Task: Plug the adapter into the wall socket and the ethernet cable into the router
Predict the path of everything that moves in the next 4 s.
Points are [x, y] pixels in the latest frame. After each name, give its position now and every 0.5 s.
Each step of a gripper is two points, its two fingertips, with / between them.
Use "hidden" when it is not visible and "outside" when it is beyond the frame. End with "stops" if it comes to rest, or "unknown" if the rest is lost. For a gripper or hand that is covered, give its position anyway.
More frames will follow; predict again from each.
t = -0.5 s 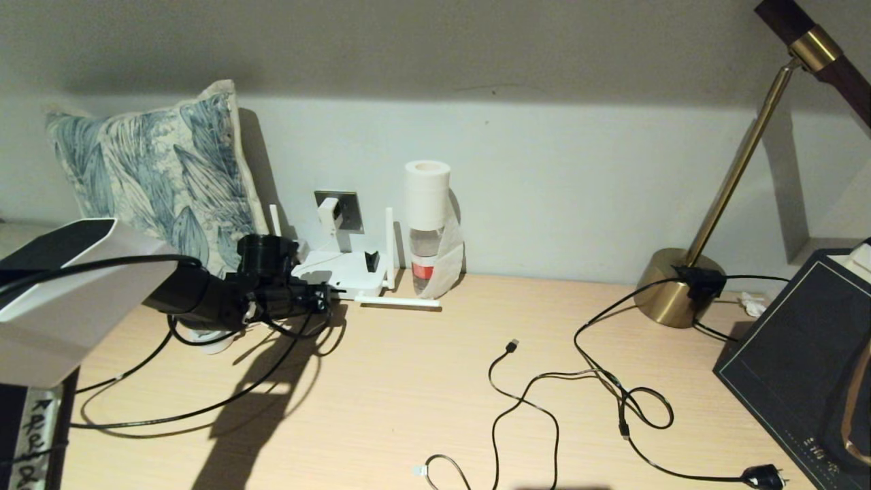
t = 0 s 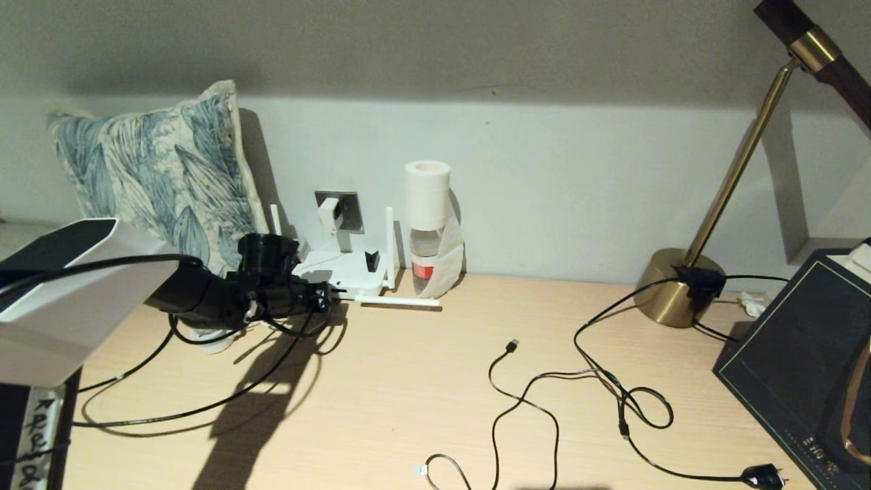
robot's left gripper: [322, 297]/[326, 297] [308, 298]/[338, 297] [296, 277]/[337, 277] [230, 204]/[233, 204] [76, 371]/[78, 371] outside outside outside outside

